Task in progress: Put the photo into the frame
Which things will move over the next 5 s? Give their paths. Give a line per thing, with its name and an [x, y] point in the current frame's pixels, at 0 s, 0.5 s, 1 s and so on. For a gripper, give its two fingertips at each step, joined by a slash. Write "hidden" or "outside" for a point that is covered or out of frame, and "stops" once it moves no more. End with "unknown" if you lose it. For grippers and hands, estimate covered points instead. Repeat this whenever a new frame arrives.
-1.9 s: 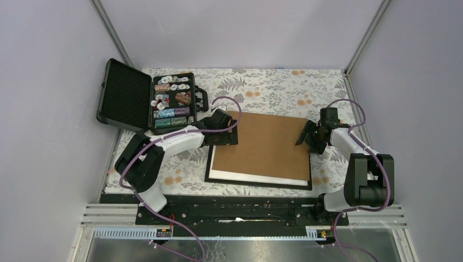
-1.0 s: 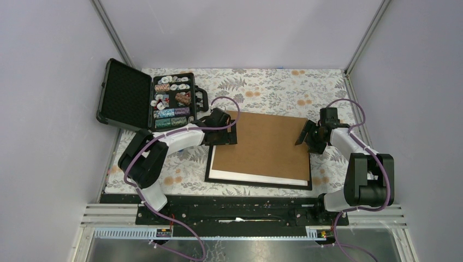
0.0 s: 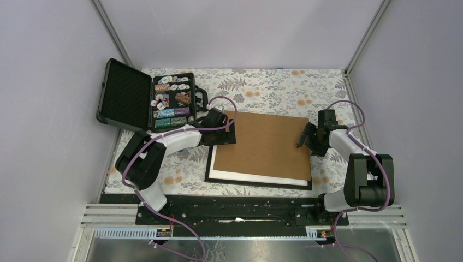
black picture frame: [259, 151] [259, 151] [259, 151] [259, 151] [260, 151] [260, 150] [260, 149] [260, 149] [261, 149] [268, 148] [271, 148]
robot's left gripper: [217, 143]/[235, 141] [216, 142]/[234, 139] [212, 151]/[230, 148] [211, 152]/[229, 149] [214, 149]/[232, 146] [214, 147]/[232, 144] [212, 144]/[230, 142] [208, 143]/[227, 141] [209, 158]/[227, 154] [221, 163]/[238, 160] [208, 164]/[223, 158]
robot's right gripper: [298, 146]/[311, 153] [296, 144]/[309, 151] [293, 145]/[306, 152] [293, 149]/[305, 156] [294, 151]/[307, 158] [294, 148]/[307, 155] [293, 146]/[308, 154] [282, 147]/[299, 154] [278, 156]/[295, 163] [277, 152]/[295, 157] [245, 151]/[259, 154]

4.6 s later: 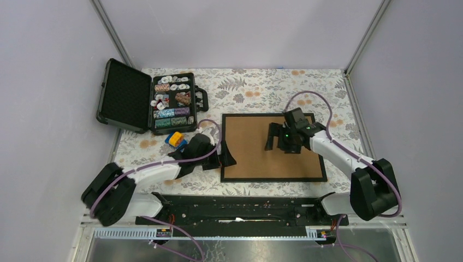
robot's left gripper: [220, 165]/[236, 162] [208, 164]/[221, 159] [212, 165]/[221, 162] [213, 166]/[221, 164] [214, 167]/[221, 165] [214, 168]/[220, 166] [217, 165]/[223, 163] [218, 163]/[224, 161] [214, 164]/[223, 160] stops
robot's right gripper: [267, 148]/[285, 152] [239, 153]/[251, 155] [223, 157]/[229, 158] [225, 159]/[229, 159] [225, 158]/[228, 158] [225, 158]/[226, 158] [226, 158]/[226, 158] [226, 158]/[226, 158] [225, 157]/[225, 157] [226, 155]/[226, 155] [221, 155]/[234, 155]

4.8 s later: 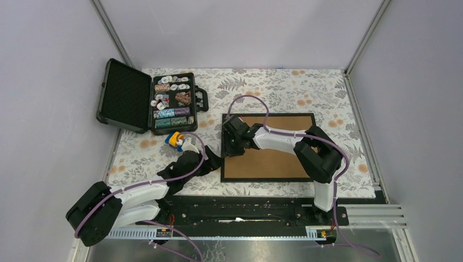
robot's left gripper: [210, 166]/[223, 160] [207, 160]/[216, 156] [212, 146]/[224, 142] [219, 139]/[225, 137] [221, 139]/[226, 137] [223, 142]/[225, 141] stops
robot's right gripper: [223, 155]/[230, 155] [229, 152]/[248, 150] [248, 158]/[268, 156] [246, 165]/[265, 162] [247, 168]/[266, 165] [242, 166]/[261, 164] [230, 163]/[241, 163] [228, 162]/[236, 163] stops

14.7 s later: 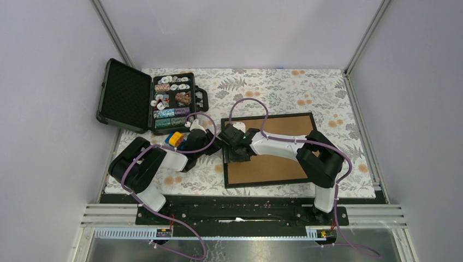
brown backing board: [272, 150] [272, 150] [272, 150] [272, 150] [272, 150] [274, 151] [277, 154] [279, 155] [281, 155] [280, 155] [277, 155]
black picture frame: [272, 150] [272, 150] [272, 150] [272, 150] [272, 150] [274, 151] [277, 154] [279, 155] [281, 155] [280, 155] [277, 155]
robot's left gripper: [222, 144]/[224, 143] [222, 144]/[224, 143] [222, 144]/[224, 143] [222, 144]/[224, 143] [222, 144]/[224, 143] [230, 154]/[231, 153] [218, 154]/[224, 151] [223, 153]/[228, 151] [226, 152]/[234, 149] [226, 145]/[233, 142] [219, 148]/[224, 146]
robot's right gripper: [229, 162]/[241, 161] [229, 163]/[241, 161] [230, 164]/[241, 162] [231, 165]/[243, 163] [232, 164]/[244, 162] [242, 150]/[256, 150] [242, 148]/[255, 148] [286, 125]/[303, 130] [312, 126]/[328, 135] [316, 135]/[328, 144] [315, 137]/[325, 146]

